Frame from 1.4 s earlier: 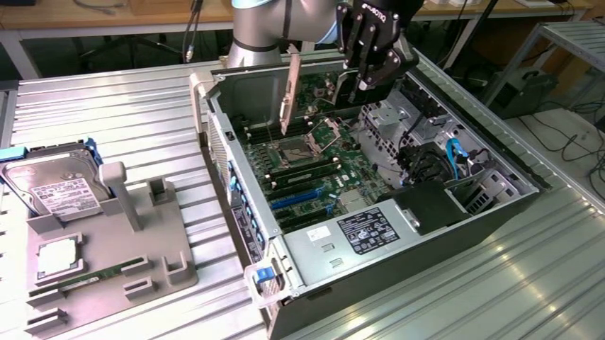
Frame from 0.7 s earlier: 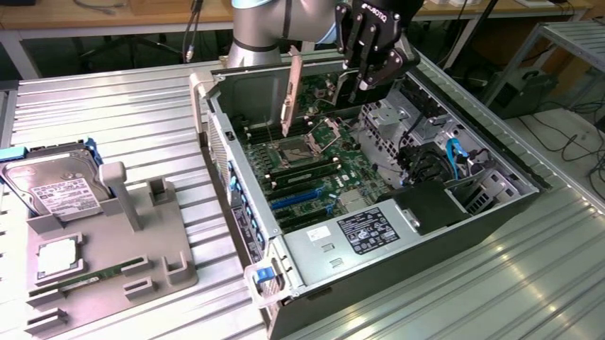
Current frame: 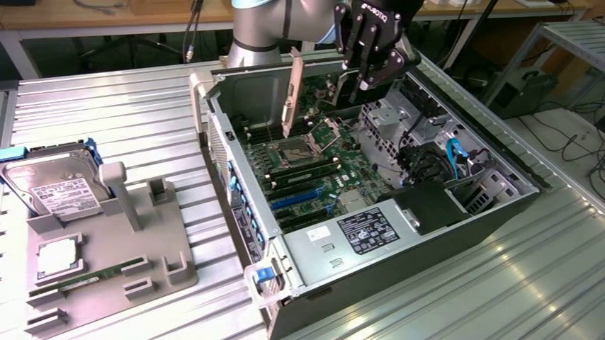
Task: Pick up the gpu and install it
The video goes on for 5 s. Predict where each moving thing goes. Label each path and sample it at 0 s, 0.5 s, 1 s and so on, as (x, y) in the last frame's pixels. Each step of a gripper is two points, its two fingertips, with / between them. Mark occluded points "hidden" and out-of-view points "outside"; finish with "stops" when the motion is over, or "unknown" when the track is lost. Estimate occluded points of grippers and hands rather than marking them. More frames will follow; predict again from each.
green graphics card with black fan: (337, 92) (337, 92) (337, 93) (337, 93) (337, 97) (336, 104) (335, 108) (334, 111) (333, 113) (332, 116) (330, 118)
gripper: (348, 91)/(356, 99) (348, 91)/(356, 99) (348, 91)/(356, 99) (348, 92)/(356, 99) (347, 95)/(355, 103) (345, 100)/(353, 108) (344, 105)/(352, 113) (343, 108)/(351, 116) (343, 110)/(350, 118) stops

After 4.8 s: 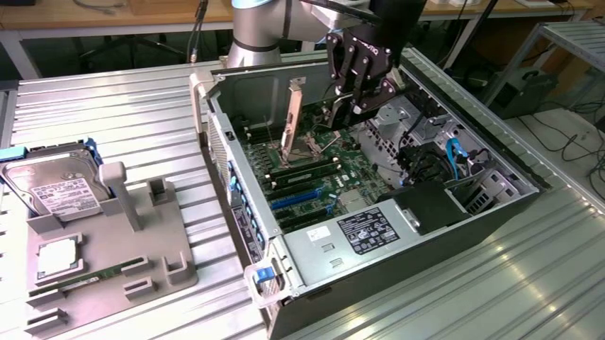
green graphics card with black fan: (331, 117) (330, 119) (329, 121) (328, 123) (328, 125) (327, 128) (326, 130) (326, 132) (325, 134) stops
gripper: (342, 113)/(349, 121) (341, 114)/(349, 122) (340, 116)/(348, 124) (340, 118)/(347, 126) (339, 120)/(346, 128) (338, 122)/(346, 130) (338, 124)/(345, 132) (337, 125)/(344, 133) (336, 127)/(343, 135) stops

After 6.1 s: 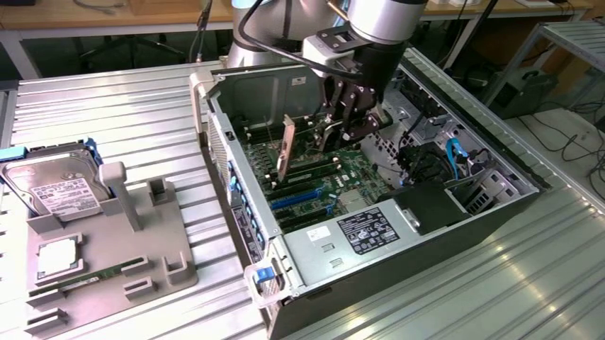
green graphics card with black fan: (322, 143) (320, 146) (319, 148) (319, 149) (319, 149) (318, 150) stops
gripper: (333, 137)/(339, 145) (331, 142)/(337, 150) (330, 144)/(337, 152) (330, 145)/(336, 153) (330, 145)/(336, 153) stops

